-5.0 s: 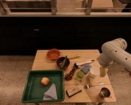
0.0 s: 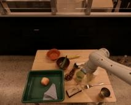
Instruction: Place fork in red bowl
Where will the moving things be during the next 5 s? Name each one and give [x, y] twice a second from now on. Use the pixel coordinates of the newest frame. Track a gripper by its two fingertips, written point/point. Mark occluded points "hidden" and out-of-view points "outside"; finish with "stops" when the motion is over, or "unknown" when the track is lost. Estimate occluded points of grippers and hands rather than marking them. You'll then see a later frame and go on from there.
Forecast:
robot's right gripper: [87, 79]/[81, 66] [87, 78]/[80, 65] [89, 80]/[83, 66] [93, 83]/[86, 69] [96, 86]/[89, 72] [96, 89]/[89, 74] [94, 90]/[88, 76] [93, 91]/[90, 77] [94, 93]/[91, 78] [94, 94]/[92, 79] [95, 94]/[93, 80]

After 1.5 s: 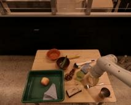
robot's right gripper: [93, 83]/[86, 69] [96, 86]/[89, 72] [96, 89]/[89, 74] [94, 90]/[88, 76] [93, 91]/[90, 77] [94, 93]/[91, 78] [94, 94]/[92, 79] [95, 94]/[93, 80] [94, 90]/[94, 84] [94, 88]/[94, 87] [94, 88]/[94, 87]

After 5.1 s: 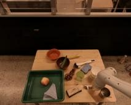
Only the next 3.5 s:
silver fork: [93, 87] [92, 84] [91, 81] [90, 77] [89, 74] [88, 71] [86, 68] [86, 65]
white paper cup: [95, 73] [94, 73] [94, 74] [94, 74] [93, 74] [93, 74] stops
robot's right gripper: [93, 87]/[93, 87] [92, 86]/[92, 85] [93, 84]/[93, 83] [95, 83]/[95, 82] [95, 82]/[93, 76] [93, 74]/[92, 72] [90, 70]/[89, 69] [84, 64]/[83, 64]

